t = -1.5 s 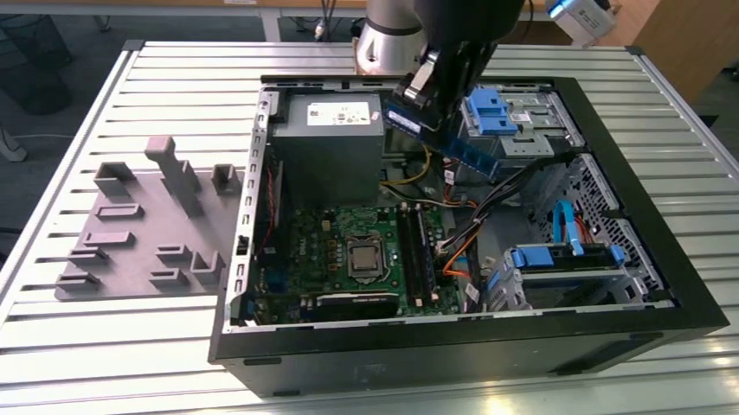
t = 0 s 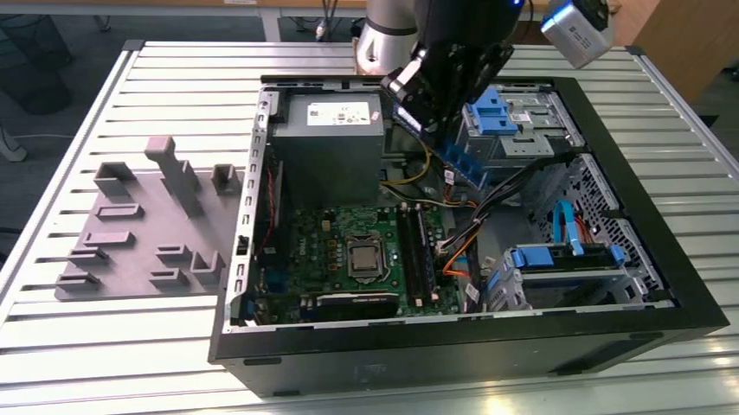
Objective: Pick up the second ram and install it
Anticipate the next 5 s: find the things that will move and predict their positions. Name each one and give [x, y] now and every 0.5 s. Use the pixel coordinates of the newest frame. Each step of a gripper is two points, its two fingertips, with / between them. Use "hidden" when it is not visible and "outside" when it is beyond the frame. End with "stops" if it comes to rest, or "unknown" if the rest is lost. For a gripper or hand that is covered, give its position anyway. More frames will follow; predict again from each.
blue RAM stick: [440, 145] [441, 146] [442, 147] [442, 149] [441, 151] [440, 154] [439, 156] [438, 160] [438, 163] [437, 167] [436, 171]
gripper: [433, 151]/[430, 152] [433, 152]/[430, 153] [433, 152]/[430, 154] [434, 153]/[430, 154] [434, 154]/[430, 155] [434, 155]/[430, 156] [434, 156]/[430, 156] [434, 156]/[430, 156] [433, 158]/[429, 158] [432, 164]/[428, 164] [430, 169]/[426, 169]

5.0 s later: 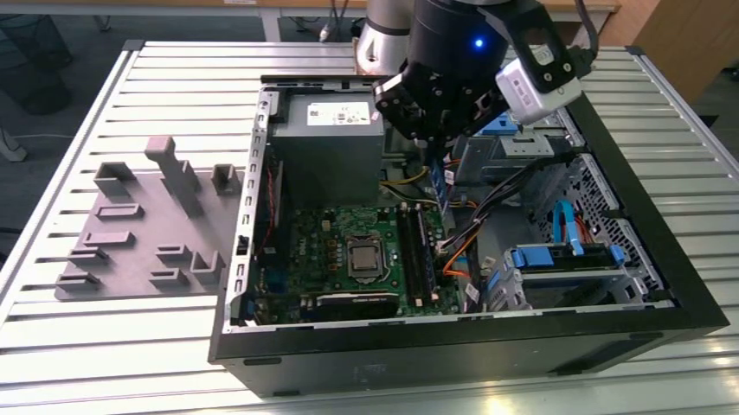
blue RAM stick: [436, 171] [436, 172] [436, 174] [435, 176] [435, 178] [435, 182] [434, 188] [432, 194] [430, 199] [428, 205] [427, 207]
gripper: [430, 169]/[426, 169] [429, 174]/[425, 174] [429, 174]/[425, 174] [429, 174]/[425, 174] [429, 176]/[425, 177] [428, 182]/[424, 182] [427, 187]/[423, 187] [426, 191]/[422, 191] [425, 194]/[421, 195] stops

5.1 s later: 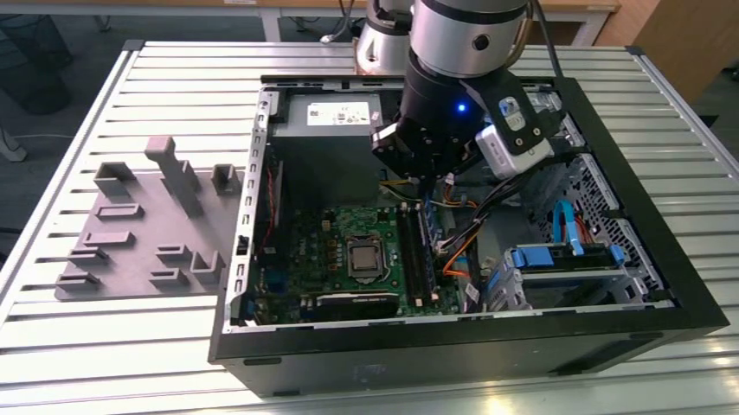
blue RAM stick: [427, 207] [427, 208] [427, 210] [426, 213] [425, 217] [424, 220] [424, 224] [423, 227] [423, 230] [422, 234] [422, 238]
gripper: [423, 199]/[420, 200] [423, 199]/[420, 200] [423, 201]/[419, 202] [421, 204]/[418, 205] [421, 207]/[417, 207] [420, 209]/[417, 209] [420, 212]/[417, 212] [420, 216]/[416, 216] [419, 219]/[416, 219] [418, 223]/[415, 223] [418, 226]/[414, 226]

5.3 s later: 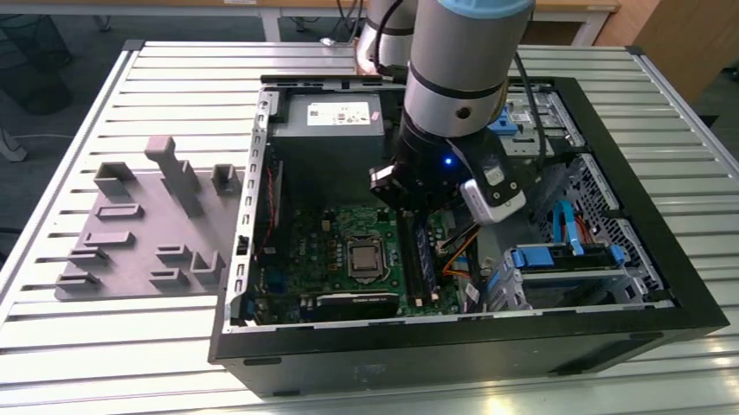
blue RAM stick: [421, 240] [421, 242] [421, 244] [421, 246] [421, 247] [421, 249] [421, 250] [421, 252] stops
gripper: [418, 228]/[414, 228] [417, 231]/[414, 231] [416, 233]/[413, 233] [416, 234]/[413, 234] [416, 234]/[413, 235] [416, 237]/[413, 237] [416, 239]/[413, 239] stops

